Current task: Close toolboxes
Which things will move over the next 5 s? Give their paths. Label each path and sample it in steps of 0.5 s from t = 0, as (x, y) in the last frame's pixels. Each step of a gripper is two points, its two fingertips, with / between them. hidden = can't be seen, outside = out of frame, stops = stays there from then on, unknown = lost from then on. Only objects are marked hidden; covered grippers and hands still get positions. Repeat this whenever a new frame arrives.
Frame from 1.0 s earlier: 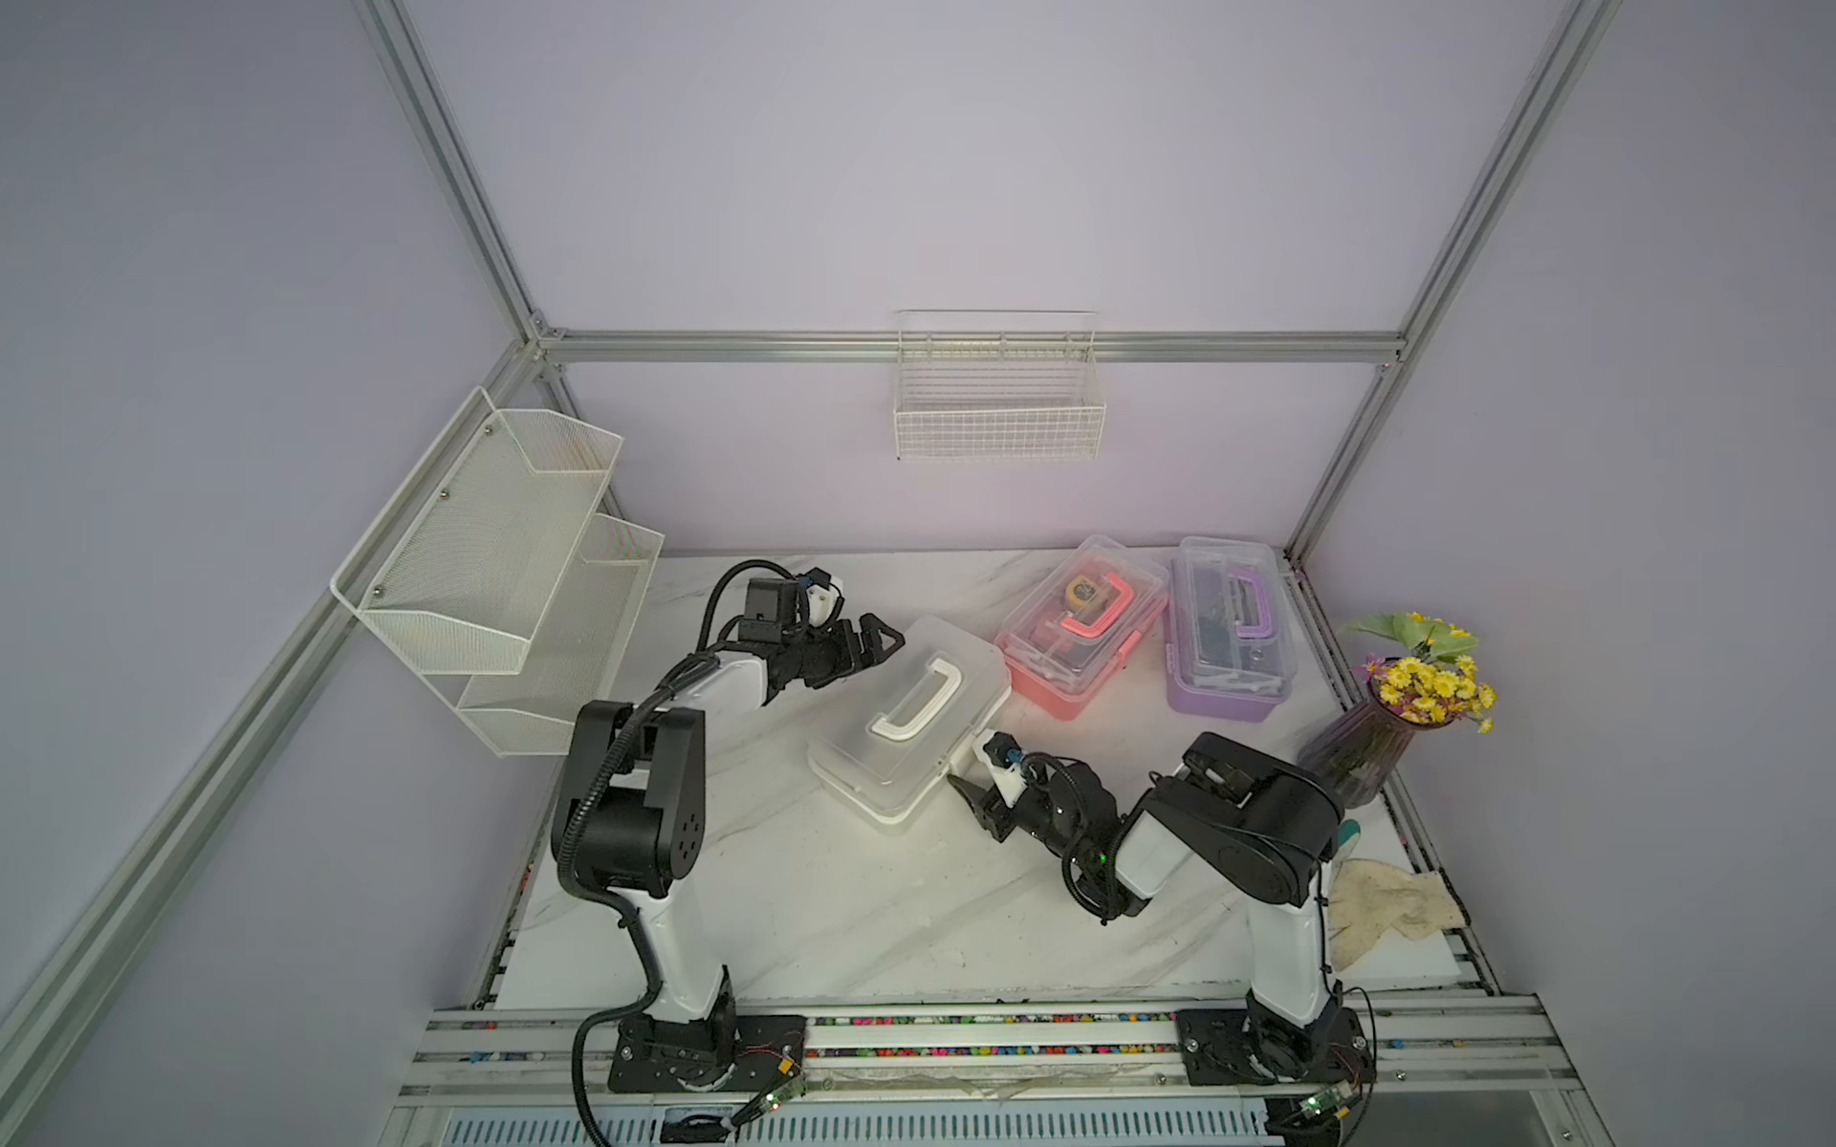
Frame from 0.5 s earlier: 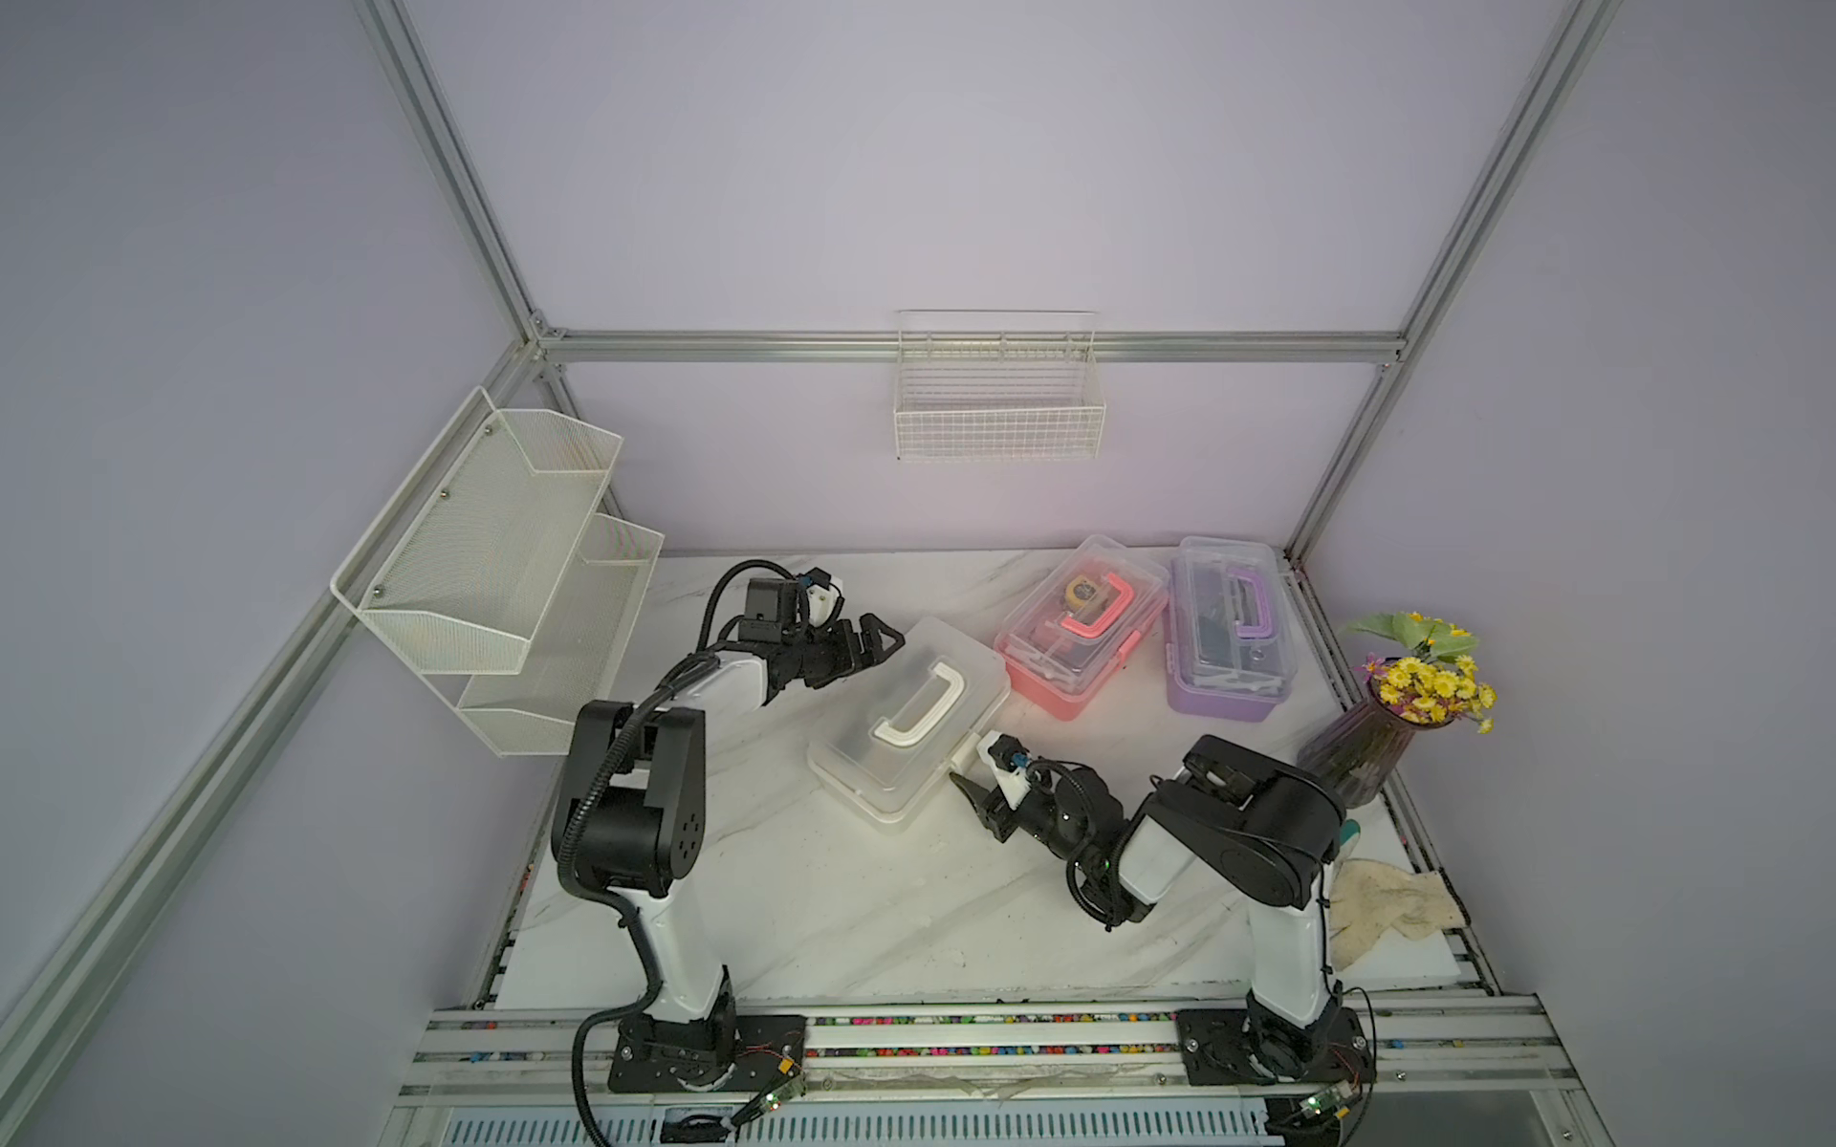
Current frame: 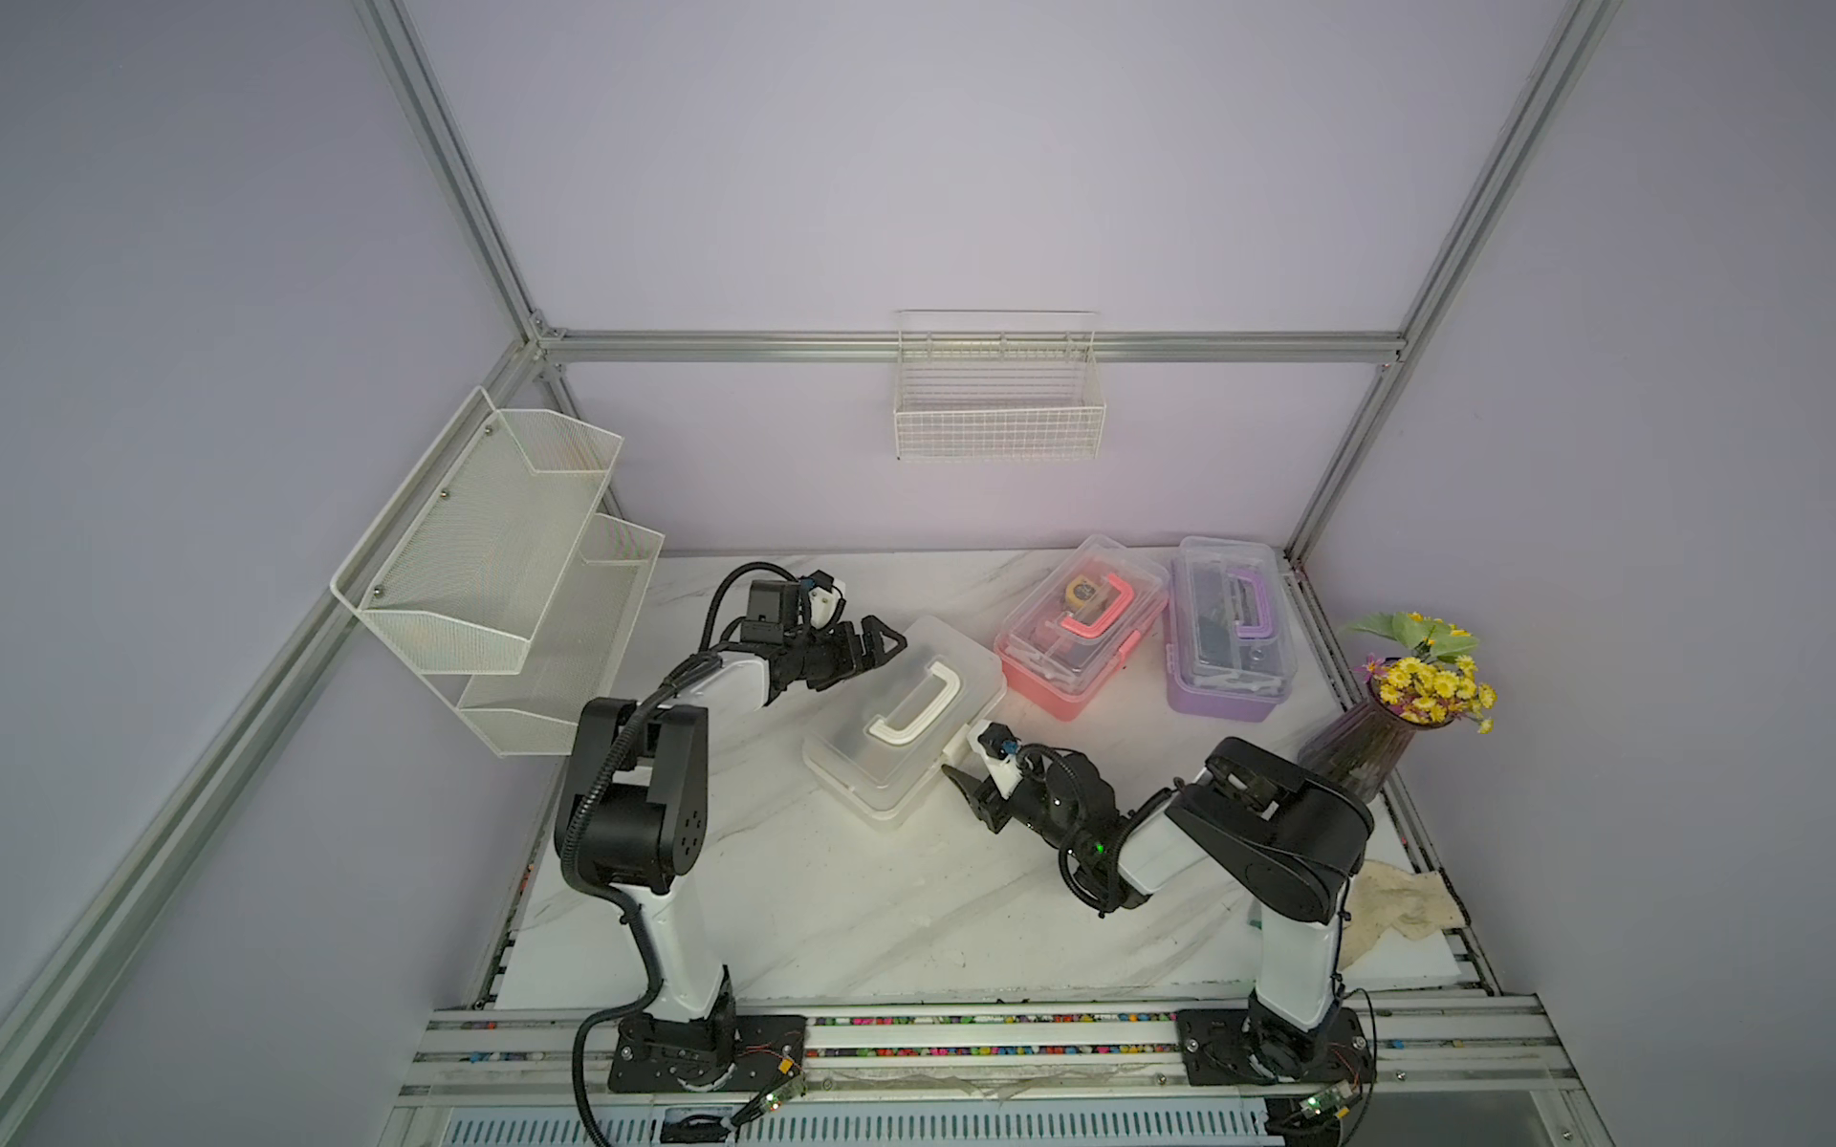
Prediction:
robot's right gripper: (945, 767)/(969, 741) (942, 766)/(965, 739) (944, 771)/(966, 743) (942, 770)/(964, 743) (942, 776)/(964, 750) (939, 781)/(966, 748) (969, 780)/(1006, 750) (969, 776)/(991, 775) (953, 758)/(971, 759) (947, 754)/(962, 755) (935, 746)/(949, 746)

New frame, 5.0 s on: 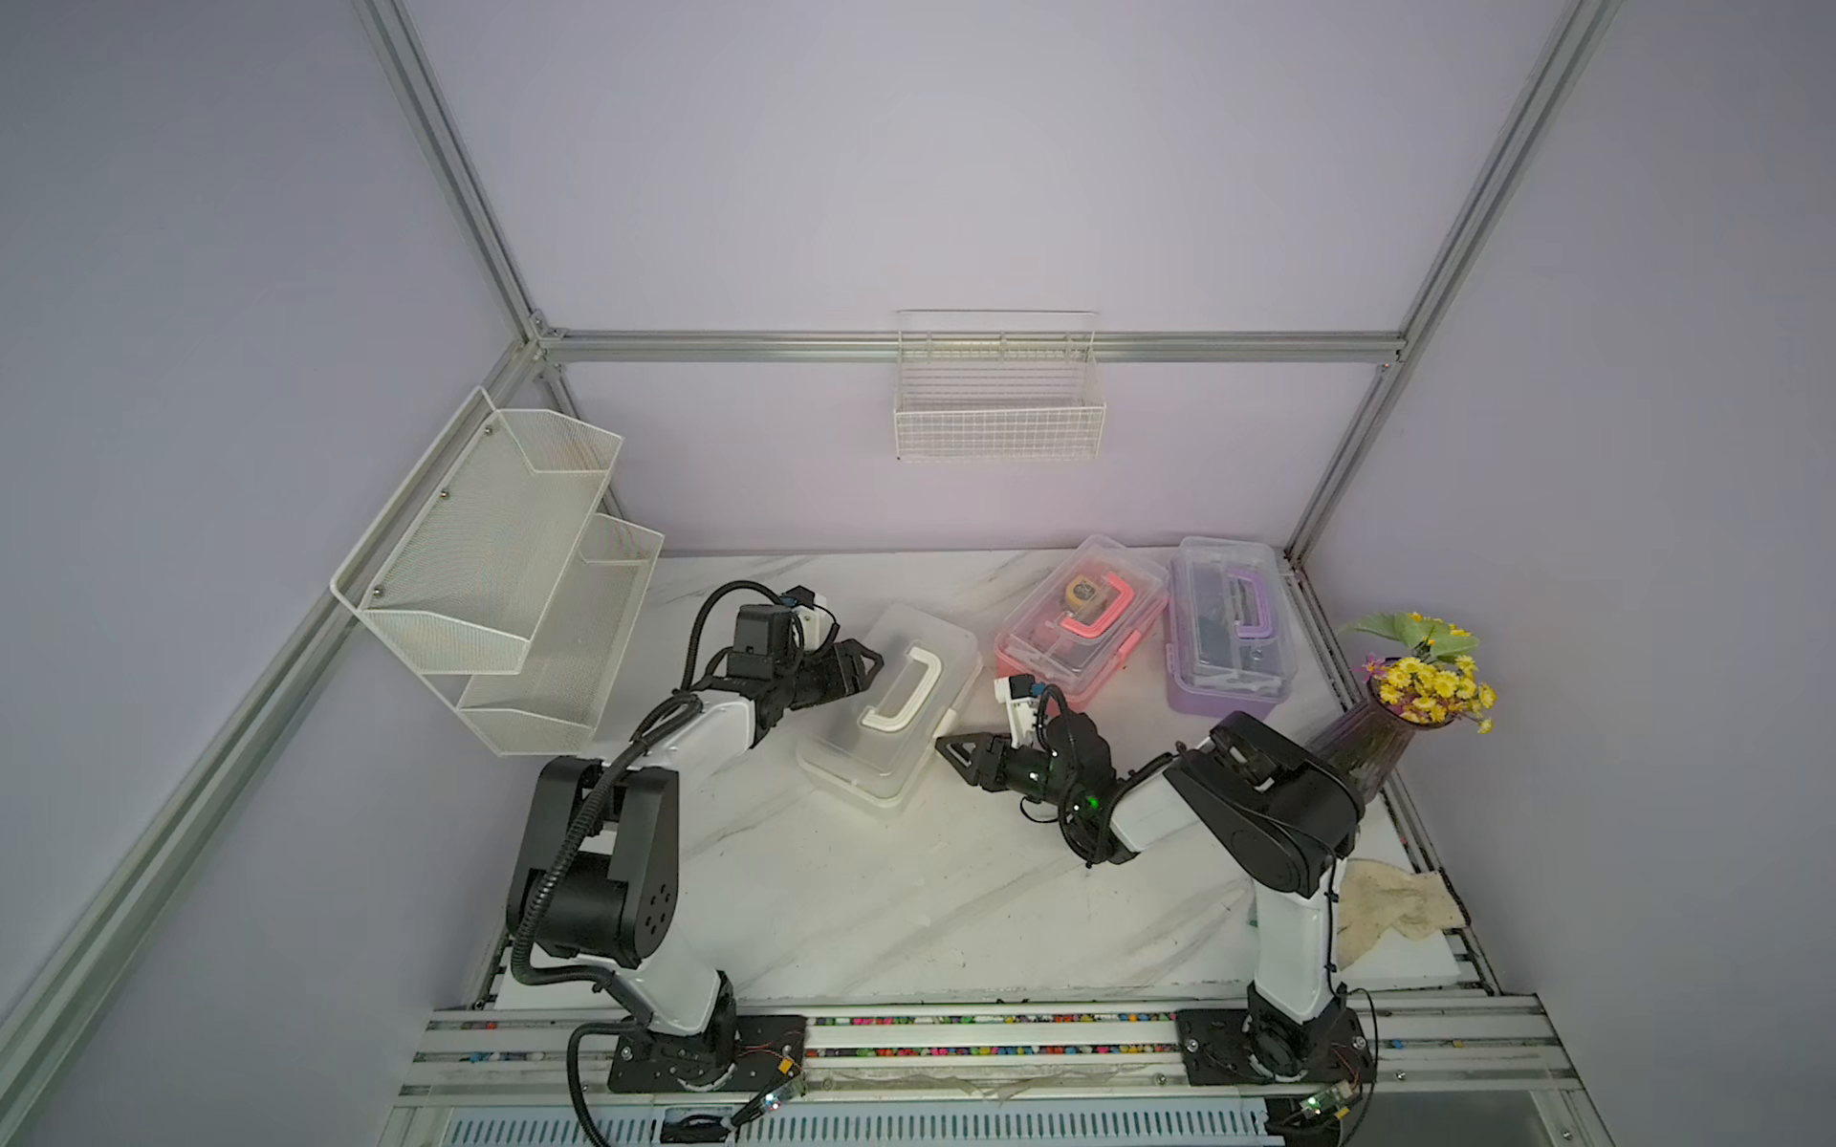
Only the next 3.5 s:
clear toolbox with white handle: (886, 708) (878, 703) (852, 680) (899, 682) (918, 682) stops
robot's left gripper: (853, 678)/(887, 666) (845, 675)/(884, 661) (812, 664)/(857, 643) (845, 674)/(890, 645) (755, 646)/(828, 629) (697, 699)/(772, 690) (689, 725)/(762, 716) (696, 714)/(769, 708)
robot's right gripper: (935, 746)/(949, 746) (922, 739)/(937, 737) (903, 675)/(923, 672) (935, 638)/(971, 626) (1080, 667)/(1137, 657) (1148, 685)/(1206, 684) (1155, 687)/(1215, 688) (1159, 672)/(1222, 676)

